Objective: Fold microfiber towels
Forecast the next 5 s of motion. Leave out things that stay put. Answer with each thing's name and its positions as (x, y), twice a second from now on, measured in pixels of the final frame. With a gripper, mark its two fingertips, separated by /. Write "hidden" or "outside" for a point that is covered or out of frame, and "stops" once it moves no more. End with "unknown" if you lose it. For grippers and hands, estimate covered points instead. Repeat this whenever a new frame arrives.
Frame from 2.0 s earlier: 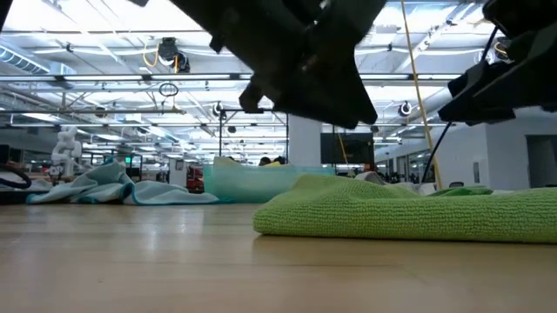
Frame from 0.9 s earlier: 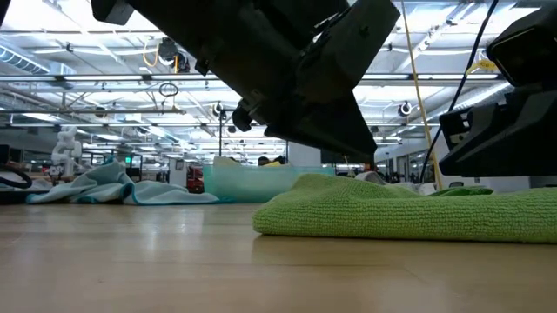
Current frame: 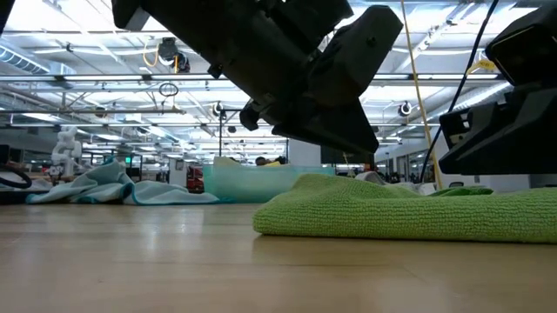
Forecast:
robot's left gripper: (358, 147)/(375, 146) (355, 166)/(356, 166) (326, 206)/(327, 206) (328, 202)/(330, 202) (337, 156)/(337, 156) (333, 133)/(334, 132) (303, 160)/(311, 158) (286, 177)/(305, 178) (259, 196)/(265, 213) (252, 203)/(255, 222) (253, 218)/(252, 241)
robot's right gripper: (450, 163)/(441, 164) (436, 139)/(428, 141) (399, 151)/(395, 152) (391, 214)/(391, 214) (388, 228)/(388, 228) (388, 223)/(388, 223) (389, 219)/(389, 219) (390, 219)/(390, 219) (390, 216)/(390, 216) (421, 157)/(401, 163) (443, 146)/(418, 152)

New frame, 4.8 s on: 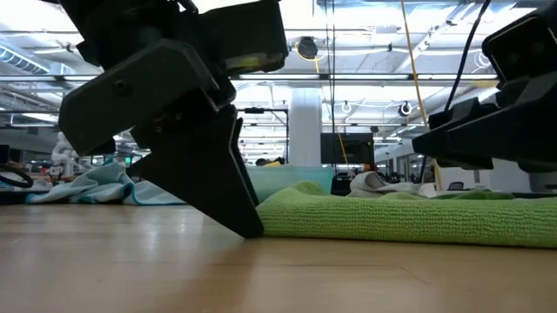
green microfiber towel: (419, 217) (419, 217) (419, 217) (419, 217) (420, 217) (421, 217) (421, 217) (426, 214) (409, 213) (402, 213) (402, 213)
robot's left gripper: (253, 219)/(251, 241) (239, 207)/(236, 232) (296, 145)/(306, 154) (293, 171)/(302, 195) (284, 194)/(289, 224) (276, 208)/(280, 236) (285, 217)/(287, 225) (296, 206)/(296, 207) (258, 216)/(258, 217) (262, 207)/(263, 215) (261, 183)/(272, 199)
robot's right gripper: (440, 139)/(415, 146) (474, 159)/(444, 163) (490, 172)/(458, 174) (497, 174)/(463, 176) (503, 175)/(467, 177) (521, 182)/(480, 183) (524, 173)/(481, 176) (494, 199)/(448, 201) (523, 155)/(472, 163) (430, 120)/(410, 132) (375, 123)/(360, 140)

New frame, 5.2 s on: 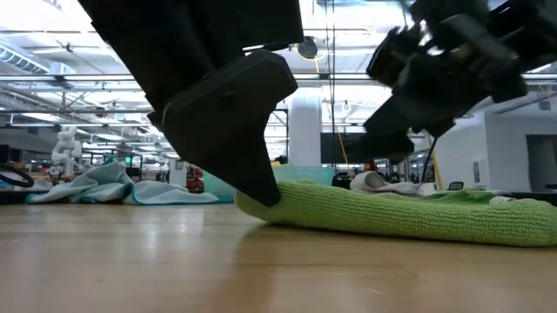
green microfiber towel: (401, 213) (402, 212) (402, 211) (402, 214) (423, 201) (446, 186) (454, 177) (454, 176) (453, 175) (458, 157) (470, 116)
robot's left gripper: (259, 184)/(273, 198) (261, 179)/(275, 193) (263, 178)/(278, 191) (253, 199)/(269, 213) (249, 157)/(271, 159) (239, 160)/(286, 146) (305, 169)/(359, 160) (321, 185)/(368, 176) (352, 158)/(394, 123) (349, 155)/(373, 134) (387, 96)/(388, 95)
robot's right gripper: (358, 129)/(347, 155) (309, 166)/(316, 187) (302, 191)/(307, 212) (318, 208)/(317, 210) (338, 165)/(338, 166) (404, 130)/(404, 130) (430, 124)/(428, 124) (430, 121)/(429, 121) (421, 114)/(419, 114) (420, 114)/(418, 114) (429, 86)/(427, 87)

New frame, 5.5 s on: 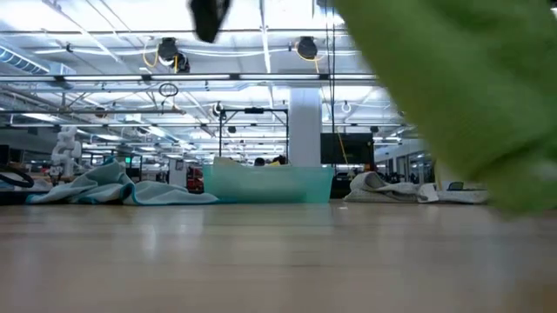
green microfiber towel: (483, 74) (386, 159) (386, 176) (379, 171) (380, 168) (383, 171) (384, 173) (382, 171) (380, 170) (447, 126) (482, 101)
robot's left gripper: outside (318, 87)/(319, 87) (319, 137)/(320, 137) (320, 120)/(320, 120) (327, 131)/(328, 132) (323, 130)/(324, 131) (285, 184)/(301, 185) (317, 162)/(337, 155) (334, 131)/(336, 131) (352, 124)/(353, 124) (362, 70)/(363, 70)
robot's right gripper: outside (365, 108)/(365, 108) (373, 156)/(372, 156) (374, 136)/(374, 136) (387, 144)/(387, 144) (388, 142)/(388, 142) (389, 143)/(388, 143) (389, 143)/(388, 143) (386, 145)/(385, 145) (398, 109)/(396, 110) (434, 82)/(432, 84)

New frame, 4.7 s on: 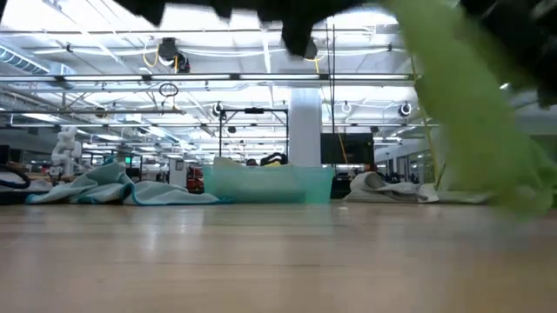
green microfiber towel: (474, 109) (441, 158) (427, 182) (440, 182) (453, 183) (448, 182) (443, 181) (448, 183) (468, 189) (488, 195) (490, 196)
robot's left gripper: outside (342, 143)/(343, 143) (356, 148)/(357, 148) (382, 155)/(383, 155) (387, 150)/(389, 150) (359, 140)/(359, 140) (372, 128)/(373, 128) (394, 138)/(395, 137) (402, 130)/(416, 113) (387, 140)/(406, 125) (410, 142)/(420, 135)
robot's right gripper: (430, 29)/(428, 32) (417, 144)/(416, 145) (425, 148)/(423, 148) (477, 155)/(474, 156) (488, 169)/(485, 169) (416, 160)/(415, 160) (442, 155)/(440, 155) (482, 168)/(480, 169) (511, 185)/(486, 190) outside/(520, 188) outside/(528, 165)

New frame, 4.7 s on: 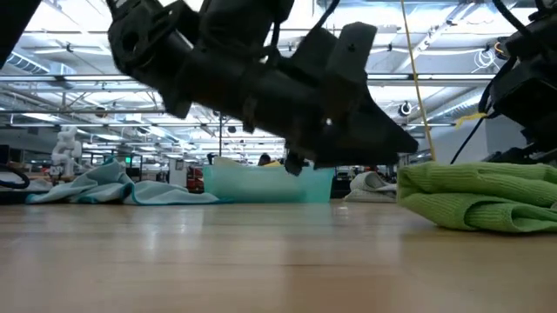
green microfiber towel: (493, 197) (487, 196) (498, 206) (491, 202) (487, 204) (487, 205) (489, 205) (489, 204) (491, 202) (477, 195) (409, 149)
robot's left gripper: (400, 158)/(417, 146) (426, 102)/(433, 96) (481, 206)/(487, 205) (488, 134)/(495, 131) (461, 162)/(467, 159) (409, 165)/(443, 136) (390, 206)/(430, 168) (410, 211)/(448, 168) (440, 198)/(460, 175) (427, 183)/(429, 181) (376, 120)/(377, 120)
robot's right gripper: outside/(542, 200) (525, 93)/(469, 133) (488, 103)/(467, 119) (514, 180)/(513, 180) (525, 209)/(525, 209) (544, 196)/(544, 196) (548, 207)/(547, 207) (547, 207)/(546, 207) (543, 209)/(543, 209) (550, 201)/(530, 201) (486, 60)/(439, 89)

